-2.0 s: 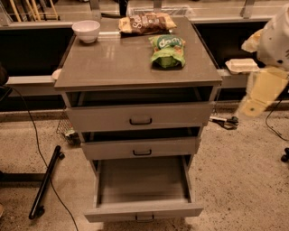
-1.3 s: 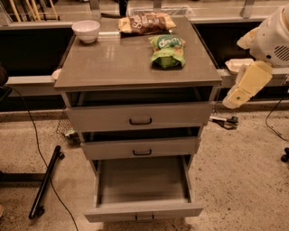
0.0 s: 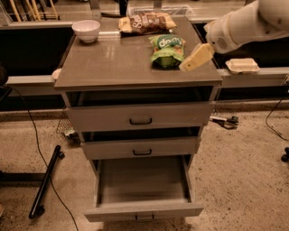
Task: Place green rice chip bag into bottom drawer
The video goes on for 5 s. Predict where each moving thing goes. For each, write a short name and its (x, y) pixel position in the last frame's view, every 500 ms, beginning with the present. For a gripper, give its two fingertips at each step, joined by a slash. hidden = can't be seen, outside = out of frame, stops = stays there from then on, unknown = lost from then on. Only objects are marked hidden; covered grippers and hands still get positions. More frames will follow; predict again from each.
green rice chip bag: (168, 51) (168, 51) (168, 51) (168, 51) (168, 51) (167, 51) (165, 51) (166, 50) (173, 50) (180, 50) (184, 50)
robot gripper with yellow fingers: (183, 70)/(181, 66) (173, 68)/(171, 64) (162, 66)/(161, 61) (157, 66)/(158, 59) (153, 65)/(154, 56) (152, 65)/(155, 54) (154, 63)/(156, 55) (159, 59)/(162, 52) (170, 57)/(174, 49) (178, 58)/(183, 48) (182, 58)/(189, 48)

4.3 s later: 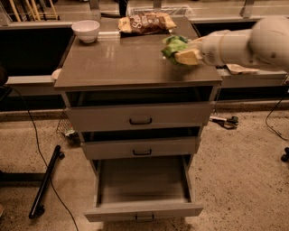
green rice chip bag: (178, 50) (182, 50) (178, 55) (171, 68) (166, 91) (165, 95) (162, 114) (159, 131) (159, 139) (158, 151) (159, 164)
robot gripper with yellow fingers: (176, 58)/(182, 48) (181, 58)/(187, 48) (181, 65)/(186, 53) (180, 82)/(184, 66) (183, 111)/(182, 90) (182, 115)/(179, 95) (179, 133)/(175, 115) (175, 148)/(170, 133) (173, 154)/(168, 140) (173, 166)/(167, 152) (173, 177)/(167, 165)

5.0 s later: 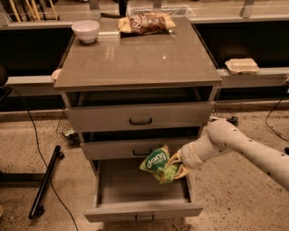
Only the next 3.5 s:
green rice chip bag: (159, 164) (160, 171) (158, 178) (155, 182) (153, 182) (152, 182) (149, 182) (149, 185)
robot gripper with yellow fingers: (173, 177)/(167, 165) (174, 183)/(168, 171) (169, 188)/(164, 177) (164, 191)/(159, 181) (160, 191)/(157, 180) (157, 191)/(155, 180) (155, 194)/(153, 178) (166, 199)/(160, 169)

